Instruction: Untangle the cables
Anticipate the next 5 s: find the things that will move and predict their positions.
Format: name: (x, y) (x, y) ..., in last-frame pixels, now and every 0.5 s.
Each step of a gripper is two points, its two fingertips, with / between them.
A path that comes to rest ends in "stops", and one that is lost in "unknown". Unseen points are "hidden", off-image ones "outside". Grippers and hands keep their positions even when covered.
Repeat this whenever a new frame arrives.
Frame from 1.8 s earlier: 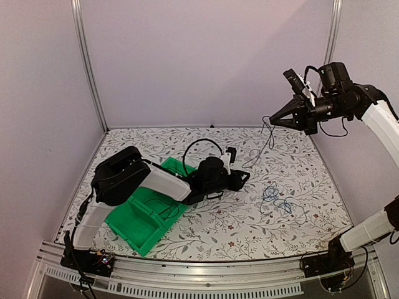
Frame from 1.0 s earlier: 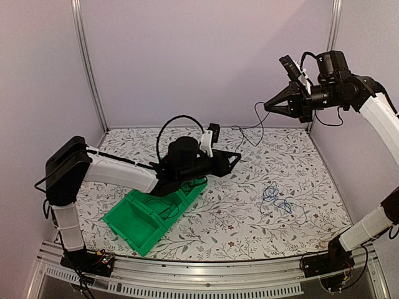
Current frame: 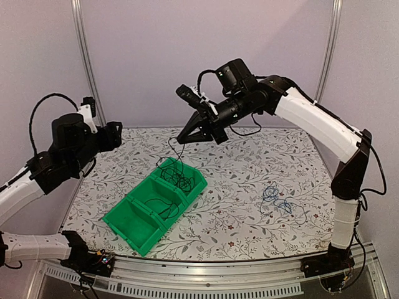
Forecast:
black cable: (171, 160) (159, 183) (154, 198) (153, 201) stops
blue cable: (284, 204) (284, 204) (284, 204) (284, 204) (284, 204) (284, 204) (284, 204) (284, 198) (283, 181) (282, 178) (278, 170)
robot's left gripper: (101, 129)/(122, 125) (84, 146)/(107, 143) (85, 150)/(106, 147) (85, 150)/(107, 148) (98, 148)/(116, 148) (157, 142)/(172, 148) (220, 162)/(231, 172) (239, 168)/(249, 177) (260, 174)/(271, 191) (267, 155)/(281, 170) (272, 161)/(274, 163)
robot's right gripper: (179, 142)/(179, 141) (163, 164)/(162, 163) (158, 188)/(158, 187) (157, 201)/(157, 199) (172, 190)/(173, 178) (261, 177)/(265, 166) (302, 209)/(309, 197) (301, 206)/(302, 203) (300, 167)/(300, 167) (295, 169)/(295, 169) (291, 160)/(291, 160)

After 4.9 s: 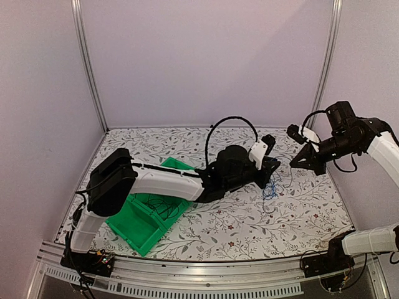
blue cable: (279, 176) (274, 149) (268, 124) (263, 114) (268, 103) (235, 106) (191, 145) (147, 141) (134, 172) (119, 189) (124, 193)
robot's left gripper: (275, 160)/(278, 162) (258, 171)/(258, 171) (246, 190)/(247, 190) (233, 194)/(241, 198) (232, 189)/(243, 198) (186, 143)/(205, 153) (93, 134)/(115, 133) (92, 141)/(112, 141) stops
robot's right gripper: (291, 165)/(291, 165) (295, 127)/(295, 126) (300, 91)/(300, 90) (296, 70)/(296, 70) (289, 48)/(289, 48) (247, 64)/(247, 64) (188, 86)/(188, 86) (158, 101)/(158, 101) (128, 129)/(128, 129) (114, 150)/(114, 150) (115, 156)/(115, 156)

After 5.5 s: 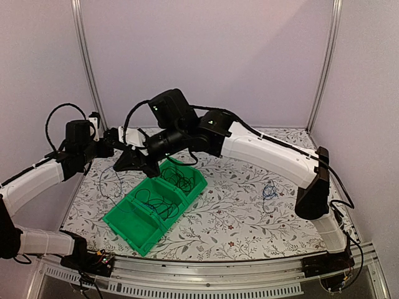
blue cable: (123, 199) (116, 194) (114, 200) (119, 212) (126, 221) (131, 226) (138, 230) stops
robot's left gripper: (95, 142)/(114, 141) (95, 142)/(114, 141) (95, 141)/(114, 141) (94, 141)/(113, 141) (95, 141)/(114, 140) (95, 141)/(114, 140) (95, 140)/(113, 139) (140, 135)/(156, 142) (230, 168)/(242, 177) (255, 199)/(264, 206) (265, 201)/(267, 203)
robot's right gripper: (116, 169)/(116, 169) (110, 158)/(110, 158) (103, 150)/(103, 149) (129, 202)/(129, 202) (135, 206)/(135, 206) (134, 220)/(134, 220) (146, 223)/(145, 212) (226, 170)/(229, 159) (280, 184)/(284, 177) (292, 177)/(299, 170) (291, 177)/(299, 170)

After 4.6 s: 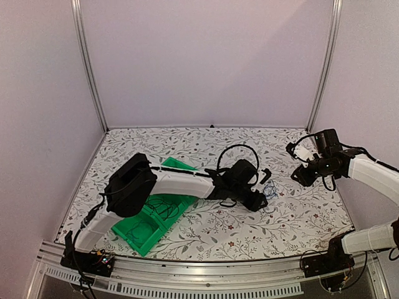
blue cable: (269, 194) (269, 194) (259, 198) (259, 194) (260, 182) (256, 168) (232, 156) (168, 160) (151, 169) (135, 173) (120, 177)
robot's left gripper: (258, 199)/(266, 205) (264, 202)/(264, 202) (258, 187)/(259, 187) (257, 186)/(258, 186) (262, 175)/(262, 176) (266, 154)/(267, 154) (225, 130)/(226, 130) (165, 143)/(165, 143) (132, 142)/(132, 142) (117, 142)/(118, 142) (109, 153)/(109, 153)
robot's right gripper: (292, 177)/(299, 170) (289, 178)/(296, 170) (277, 184)/(280, 170) (266, 183)/(266, 174) (264, 169)/(264, 164) (256, 167)/(257, 163) (254, 181)/(257, 176) (254, 187)/(254, 181) (254, 189)/(254, 183) stops

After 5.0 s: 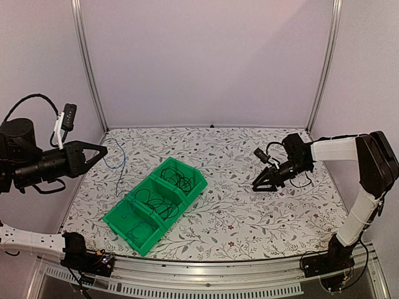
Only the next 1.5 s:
blue cable: (120, 175) (120, 202) (132, 222) (137, 228)
robot's left gripper: (109, 151)/(109, 151) (103, 184)/(103, 184) (118, 210)/(119, 210) (123, 218)/(134, 220)
robot's right gripper: (254, 189)/(254, 184) (254, 190)/(254, 185) (254, 190)/(254, 186) (256, 180)/(259, 173)

